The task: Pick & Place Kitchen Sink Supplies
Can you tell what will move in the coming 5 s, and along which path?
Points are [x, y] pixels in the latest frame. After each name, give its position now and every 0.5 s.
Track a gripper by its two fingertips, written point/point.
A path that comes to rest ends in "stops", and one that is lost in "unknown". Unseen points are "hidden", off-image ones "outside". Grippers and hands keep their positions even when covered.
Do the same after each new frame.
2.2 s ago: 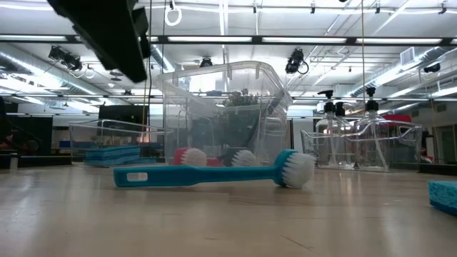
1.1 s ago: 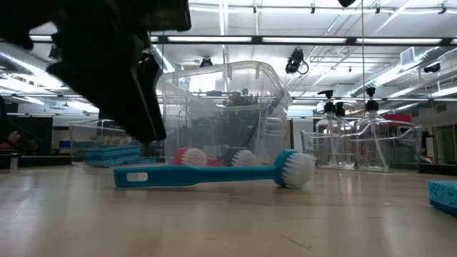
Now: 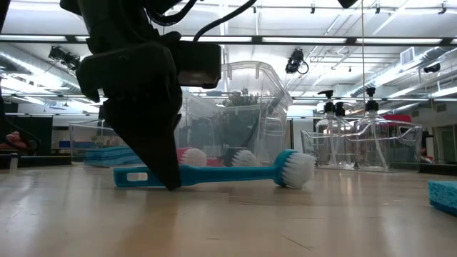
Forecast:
teal dish brush: [216, 173] [225, 133] [234, 93] [243, 43] [230, 32] [211, 36] [181, 42] [170, 46] [171, 52] [197, 23] [214, 28]
robot's left gripper: [175, 186]/[175, 190] [173, 188]/[173, 190] [163, 155]/[161, 154] [200, 49]/[200, 47] [183, 29]/[182, 28] [178, 43]/[177, 43] [158, 48]/[158, 47] [151, 52]/[151, 51] [152, 62]/[153, 61] [193, 27]/[194, 25] [209, 29]/[210, 27]
robot's right gripper: outside outside outside outside outside outside outside outside [287, 6]/[287, 7] [287, 9]/[287, 9] outside

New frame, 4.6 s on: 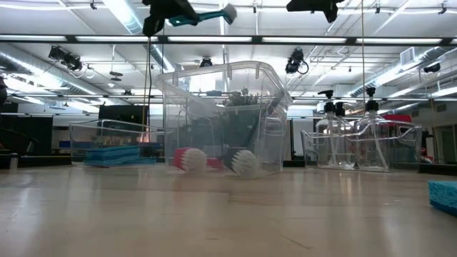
teal dish brush: [204, 16] [217, 31] [230, 46] [238, 60] [241, 68] [236, 85] [230, 94] [225, 115] [214, 153] stops
robot's left gripper: [196, 23]/[197, 21] [212, 31]/[213, 29] [223, 54]/[224, 52] [230, 64]/[232, 62] [230, 76]/[231, 74] [223, 93]/[223, 91] [218, 99]/[219, 97] [218, 99]/[220, 96] [218, 95]/[221, 92] [210, 74]/[212, 71] [169, 61]/[169, 58]
robot's right gripper: [287, 8]/[287, 9] outside outside outside outside stops

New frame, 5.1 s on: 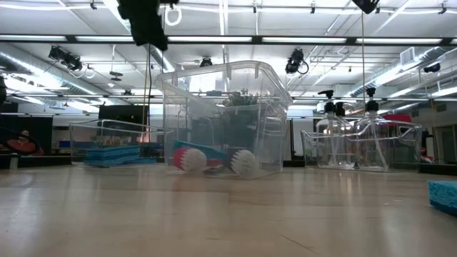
robot's left gripper: [166, 52]/[165, 48] [150, 42]/[149, 37] stops
robot's right gripper: outside outside outside outside outside outside/[405, 82] outside/[392, 108] outside outside/[444, 154] outside/[435, 166] outside/[439, 197]

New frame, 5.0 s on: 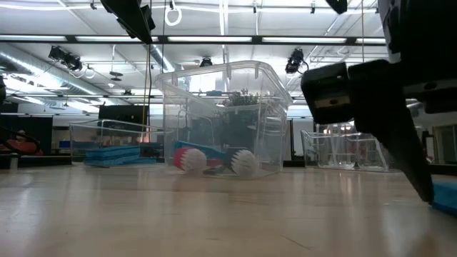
blue sponge: [448, 197] [449, 198] [452, 198] [440, 144] [418, 54] [327, 20] [274, 8] hidden hidden [255, 1] [249, 4]
robot's left gripper: [149, 43]/[147, 39] [149, 43]/[146, 39] [149, 43]/[146, 39] [149, 43]/[146, 39] [154, 40]/[152, 36] [174, 24]/[172, 20] [197, 1]/outside outside outside outside outside
robot's right gripper: outside/[439, 197] outside outside outside [417, 72]/[417, 72] [310, 21]/[310, 21] [266, 5]/[266, 5] outside outside outside outside

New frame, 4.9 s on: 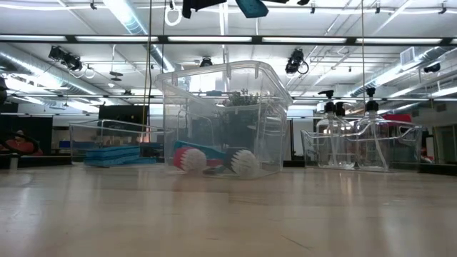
blue sponge: [249, 4] [248, 5] [247, 6] [247, 6] [247, 6] [247, 6] [236, 8] [201, 15] [170, 43] [148, 62] [141, 85]
robot's left gripper: outside [229, 9]/outside [232, 7]/outside [235, 2]/outside outside outside outside [197, 3]/[198, 2] [168, 33]/[169, 32] [144, 55]/[145, 55] [144, 72]/[145, 73]
robot's right gripper: outside outside [252, 0]/[252, 0] [252, 0]/[252, 0] [252, 0]/[252, 0] outside outside outside outside outside outside

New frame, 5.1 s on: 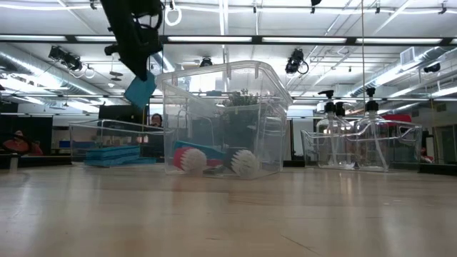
blue sponge: [141, 89] [135, 114] [129, 130] [118, 139] [116, 146] [113, 147] stops
robot's left gripper: [143, 78]/[144, 78] [138, 103]/[140, 104] [136, 119]/[137, 120] [135, 124]/[136, 124] [133, 123]/[137, 126] [127, 120]/[134, 125] [148, 93]/[156, 93] [158, 55]/[164, 49] [150, 17]/[148, 0] outside outside

